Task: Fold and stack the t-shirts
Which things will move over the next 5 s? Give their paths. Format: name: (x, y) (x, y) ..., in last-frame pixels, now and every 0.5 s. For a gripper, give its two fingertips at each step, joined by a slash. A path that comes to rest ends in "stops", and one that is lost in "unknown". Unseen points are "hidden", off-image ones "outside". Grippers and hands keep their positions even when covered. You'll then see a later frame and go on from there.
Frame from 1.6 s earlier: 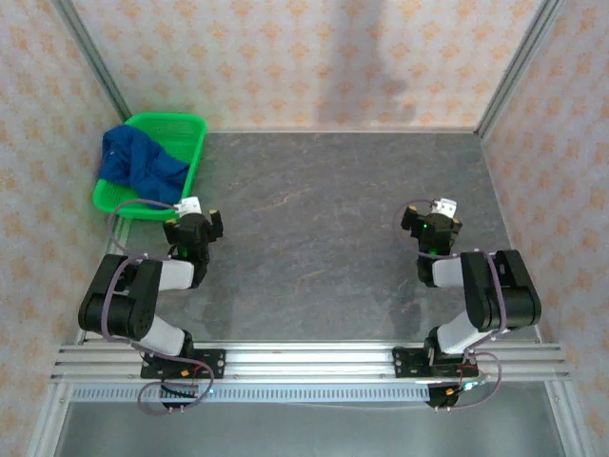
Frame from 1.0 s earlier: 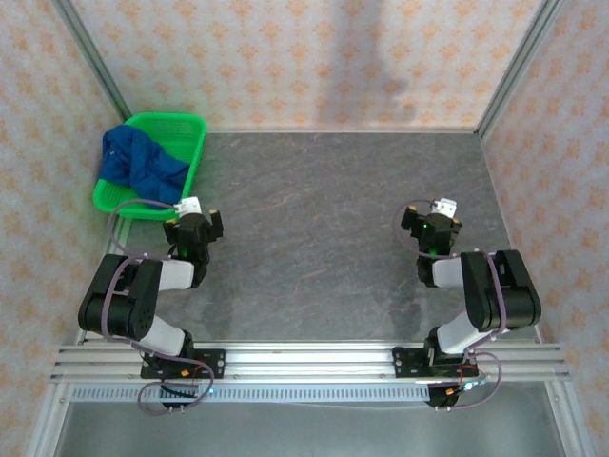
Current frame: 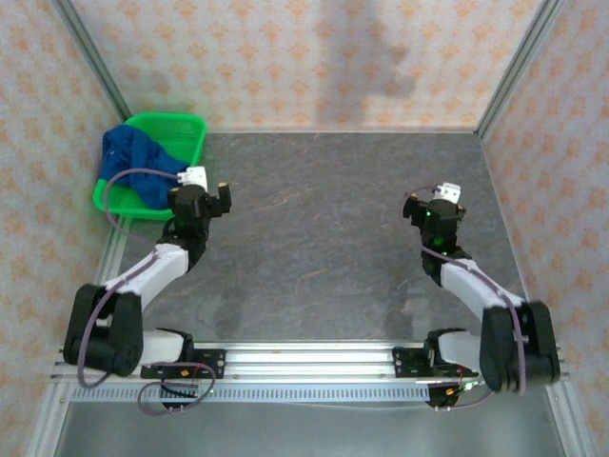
blue printed t-shirt: (141, 165) (141, 166) (142, 167) (142, 168) (142, 167) (161, 158) (198, 143) (196, 150) (177, 169) (157, 188) (165, 155)
green plastic basket: (152, 166) (152, 166) (152, 166) (152, 166) (152, 166) (170, 170) (202, 179) (216, 181) (223, 181) (230, 181) (236, 180)
robot's left gripper: (183, 189)/(219, 186) (159, 154)/(196, 143) (146, 176)/(174, 166) (157, 182)/(176, 176) (178, 184)/(179, 183) (171, 111)/(172, 111) (194, 48)/(195, 48) (163, 6)/(163, 6) outside outside outside
robot's right gripper: (415, 196)/(448, 205) (390, 201)/(424, 210) (319, 194)/(352, 196) (313, 196)/(346, 199) (311, 195)/(344, 197) (312, 184)/(344, 190) (315, 179)/(343, 189) (311, 176)/(337, 189) (299, 179)/(317, 192) (275, 182)/(294, 190) (282, 187)/(297, 191)

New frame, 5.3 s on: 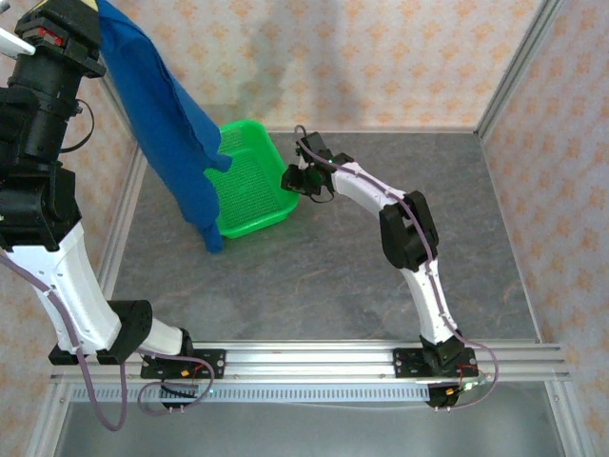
blue printed t-shirt: (167, 128) (168, 168) (208, 172) (248, 177) (283, 186) (311, 213) (316, 223) stops
green plastic basket: (240, 180) (246, 166) (226, 168) (205, 171) (190, 172) (188, 171) (189, 171) (189, 171) (175, 168) stops
robot's left gripper: outside outside outside (198, 34)/(198, 34) (303, 59)/(303, 59) (359, 95)/(362, 93) (275, 143)/(302, 131) (242, 175)/(261, 168) (216, 179)/(233, 172) (232, 179)/(258, 169) (278, 249)/(301, 243)
robot's right gripper: (285, 186)/(292, 188) (286, 184)/(290, 185) (253, 186)/(257, 187) (223, 185)/(237, 191) (340, 152)/(359, 167) (372, 182)/(394, 196) (363, 206)/(385, 215) (363, 231)/(380, 237) (370, 240)/(381, 243) (375, 229)/(375, 229) (389, 212)/(389, 212)

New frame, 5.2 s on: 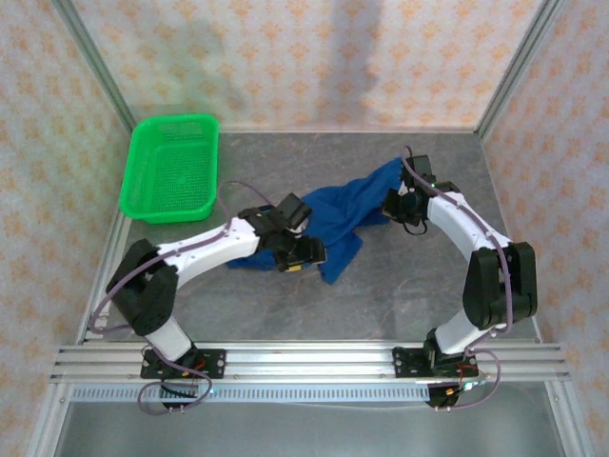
blue printed t-shirt: (318, 222) (318, 222) (317, 211) (316, 195) (311, 177) (300, 152) (308, 120) (330, 189) (333, 218) stops
robot's left gripper: (301, 265)/(321, 260) (322, 276)/(338, 272) (333, 269)/(333, 269) (293, 181)/(294, 181) (222, 93)/(222, 93) (185, 60)/(186, 60) (202, 19)/(202, 19) (248, 178)/(248, 177) (241, 253)/(241, 253) (245, 256)/(245, 256) (246, 261)/(246, 261)
robot's right gripper: (388, 213)/(388, 213) (385, 213)/(385, 213) (386, 212)/(386, 212) (391, 171)/(391, 171) (440, 95)/(440, 95) (457, 82)/(457, 82) (462, 53)/(462, 53) (442, 193)/(443, 193) (434, 225)/(448, 244) (372, 179)/(388, 189) (341, 170)/(356, 176)

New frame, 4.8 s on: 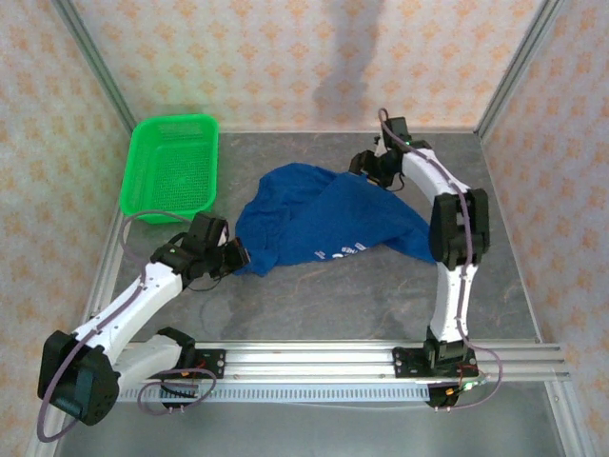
blue printed t-shirt: (334, 220) (334, 220) (334, 220) (334, 220) (334, 220) (326, 190) (318, 158) (319, 136) (329, 121) (339, 106) (327, 95)
robot's left gripper: (246, 259)/(246, 259) (245, 264)/(245, 264) (241, 272)/(241, 272) (239, 273)/(239, 273) (237, 273)/(237, 273) (234, 260)/(234, 260) (225, 154)/(225, 154) (200, 59)/(200, 59) (226, 58)/(226, 57) (219, 17)/(219, 17) (194, 4)/(194, 4)
robot's right gripper: (353, 172)/(368, 179) (343, 168)/(357, 172) (349, 169)/(363, 172) (349, 163)/(360, 167) (354, 166)/(360, 167) (359, 159)/(359, 159) (419, 64)/(419, 64) (492, 65)/(492, 65) (480, 65)/(480, 65) (491, 32)/(491, 32) (507, 37)/(507, 37)

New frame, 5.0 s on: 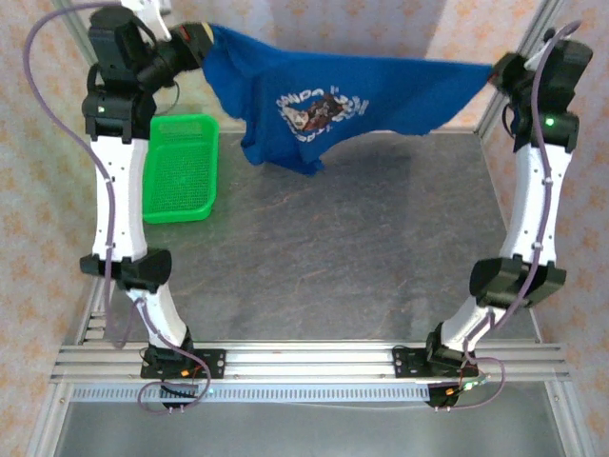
blue printed t-shirt: (326, 94) (343, 190) (335, 223) (340, 228) stops
robot's left gripper: (205, 29)/(205, 29) (227, 212)/(227, 212) (216, 256)/(216, 256) (229, 227)/(229, 227) (246, 210)/(246, 210) (245, 211)/(245, 211) (248, 206)/(248, 206) (250, 206)/(250, 206) (248, 193)/(266, 193) (236, 181)/(265, 173) (226, 217)/(255, 205)
robot's right gripper: (503, 60)/(503, 60) (474, 218)/(474, 218) (469, 254)/(469, 254) (467, 270)/(467, 270) (469, 275)/(469, 275) (468, 271)/(468, 271) (461, 270)/(461, 270) (458, 265)/(458, 265) (449, 241)/(464, 253) (440, 221)/(464, 241) (428, 226)/(453, 251)

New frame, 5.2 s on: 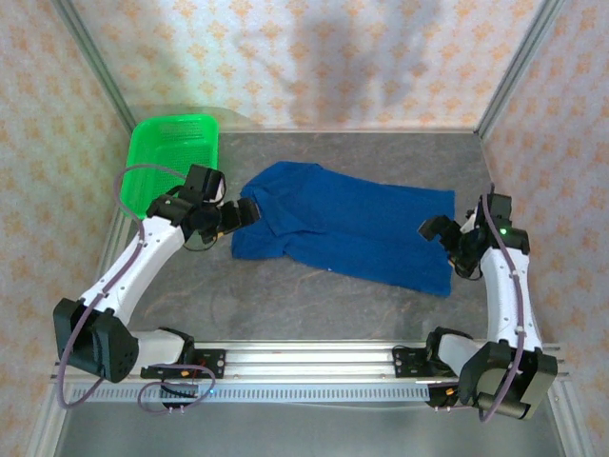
robot's left gripper: (224, 229)/(254, 216) (225, 243)/(253, 229) (232, 247)/(257, 232) (237, 253)/(260, 240) (246, 246)/(257, 240) (243, 248)/(245, 247) (230, 268)/(237, 264) (219, 249)/(242, 235) (263, 253)/(273, 245) (263, 259)/(273, 251) (266, 260)/(272, 255)
robot's right gripper: (424, 234)/(449, 259) (418, 245)/(442, 270) (414, 255)/(439, 281) (418, 265)/(441, 291) (421, 270)/(440, 293) (432, 270)/(443, 281) (435, 270)/(446, 282) (424, 237)/(446, 259) (401, 223)/(424, 243) (396, 224)/(419, 243) (396, 223)/(419, 242)

